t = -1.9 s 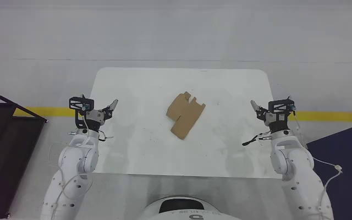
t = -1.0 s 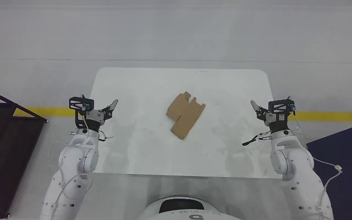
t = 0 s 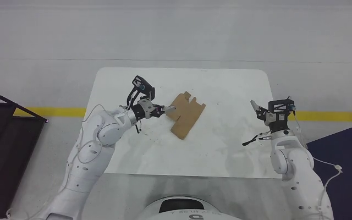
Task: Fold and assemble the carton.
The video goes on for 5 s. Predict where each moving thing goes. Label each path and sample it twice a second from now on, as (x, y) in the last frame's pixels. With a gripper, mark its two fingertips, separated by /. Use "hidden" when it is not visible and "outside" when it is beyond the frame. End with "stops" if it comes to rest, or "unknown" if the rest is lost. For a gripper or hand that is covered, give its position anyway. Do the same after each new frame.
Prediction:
brown cardboard carton: (185, 114) (185, 114) (185, 114) (185, 114) (185, 114) (185, 114) (186, 114) (192, 116) (202, 118) (207, 118) (208, 115)
robot's left gripper: (155, 91)/(176, 110) (156, 91)/(176, 110) (172, 88)/(191, 96) (171, 90)/(188, 94) (171, 93)/(189, 98) (175, 102)/(192, 105) (166, 98)/(183, 99) (178, 109)/(191, 107) (191, 116)/(195, 115) (198, 114)/(198, 114) (197, 112)/(197, 112)
robot's right gripper: (250, 102)/(287, 97) (250, 102)/(287, 97) (250, 102)/(287, 97) (250, 102)/(287, 97) (250, 102)/(287, 97) (250, 102)/(287, 97) (250, 102)/(287, 97) (250, 102)/(287, 97) (250, 102)/(287, 97) (250, 102)/(286, 97) (233, 129)/(255, 115)

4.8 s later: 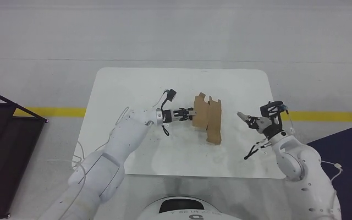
brown cardboard carton: (208, 117) (208, 112) (210, 107) (213, 105) (213, 105) (212, 105) (213, 104) (214, 103) (216, 102) (219, 101) (215, 101)
robot's left gripper: (197, 112)/(198, 112) (196, 109)/(196, 109) (197, 102)/(197, 102) (197, 103)/(197, 103) (196, 103)/(196, 103) (196, 104)/(196, 104) (196, 105)/(196, 105) (199, 108)/(199, 108) (198, 107)/(198, 107) (181, 96)/(183, 101) (181, 96)/(183, 101)
robot's right gripper: (237, 114)/(266, 103) (234, 129)/(254, 117) (233, 129)/(238, 126) (220, 132)/(223, 128) (217, 130)/(217, 130) (219, 127)/(220, 127) (221, 126)/(223, 124) (219, 126)/(221, 124) (221, 123)/(221, 123) stops

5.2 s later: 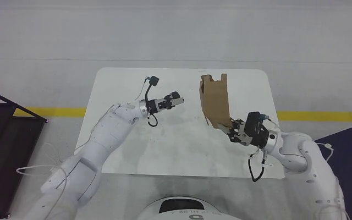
brown cardboard carton: (215, 101) (205, 122) (215, 158) (209, 139) (208, 132) (204, 134) (203, 141) (202, 123) (197, 112) (200, 112) (194, 112)
robot's left gripper: (181, 96)/(183, 101) (168, 93)/(172, 96) (165, 93)/(170, 97) (166, 94)/(174, 100) (166, 94)/(175, 100) (162, 93)/(170, 98) (153, 104)/(162, 104) (152, 101)/(164, 105) (154, 101)/(167, 106) (155, 99)/(169, 106) (165, 98)/(175, 107)
robot's right gripper: (217, 124)/(217, 123) (215, 135)/(215, 135) (216, 137)/(216, 137) (212, 124)/(212, 123) (215, 123)/(215, 123) (211, 127)/(211, 127) (206, 134)/(207, 134) (204, 132)/(204, 132) (202, 130)/(202, 130) (203, 131)/(203, 131) (197, 131)/(197, 131)

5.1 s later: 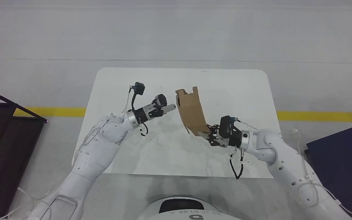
brown cardboard carton: (192, 112) (189, 114) (185, 117) (184, 118) (186, 116) (188, 115) (189, 114) (188, 115) (189, 118) (190, 121) (190, 122)
robot's left gripper: (166, 98)/(175, 108) (173, 101)/(180, 114) (177, 106)/(184, 120) (176, 106)/(184, 123) (180, 109)/(183, 115) (181, 110)/(181, 110) (181, 110)/(181, 110) (181, 110)/(181, 110) (160, 93)/(169, 109) (145, 84)/(166, 107) (144, 83)/(164, 104)
robot's right gripper: (197, 132)/(197, 131) (194, 132)/(194, 132) (190, 133)/(190, 132) (189, 132)/(189, 132) (189, 133)/(189, 133) (190, 137)/(191, 130) (194, 132)/(195, 125) (192, 131)/(192, 130) (194, 133)/(194, 132) (197, 137)/(197, 137) (198, 137)/(198, 137)

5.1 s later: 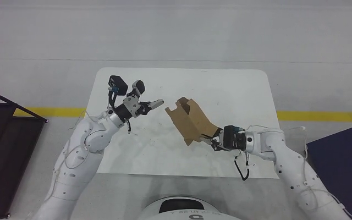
brown cardboard carton: (190, 122) (193, 120) (197, 120) (197, 119) (197, 119) (197, 119) (196, 120) (196, 122) (197, 121) (202, 119) (205, 121)
robot's left gripper: (144, 83)/(164, 104) (144, 83)/(164, 104) (144, 83)/(164, 104) (152, 86)/(167, 115) (162, 93)/(174, 126) (157, 91)/(168, 125) (168, 92)/(180, 125) (175, 95)/(187, 125) (179, 98)/(191, 128) (169, 88)/(181, 119) (159, 86)/(172, 110)
robot's right gripper: (198, 137)/(198, 137) (201, 133)/(201, 132) (205, 131)/(205, 131) (205, 132)/(205, 131) (205, 131)/(205, 131) (206, 129)/(206, 129) (204, 132)/(204, 132) (204, 133)/(204, 133) (204, 131)/(204, 131) (209, 130)/(209, 130) (210, 133)/(210, 133)

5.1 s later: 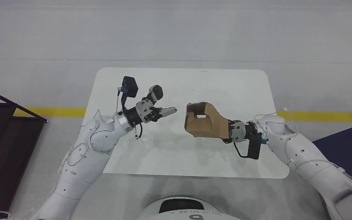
robot's left gripper: (162, 88)/(176, 112) (169, 88)/(183, 114) (176, 91)/(189, 118) (180, 92)/(193, 119) (163, 84)/(175, 107) (173, 87)/(188, 110) (179, 92)/(194, 113) (180, 89)/(195, 114) (181, 78)/(201, 111) (182, 75)/(207, 108) (184, 82)/(209, 110)

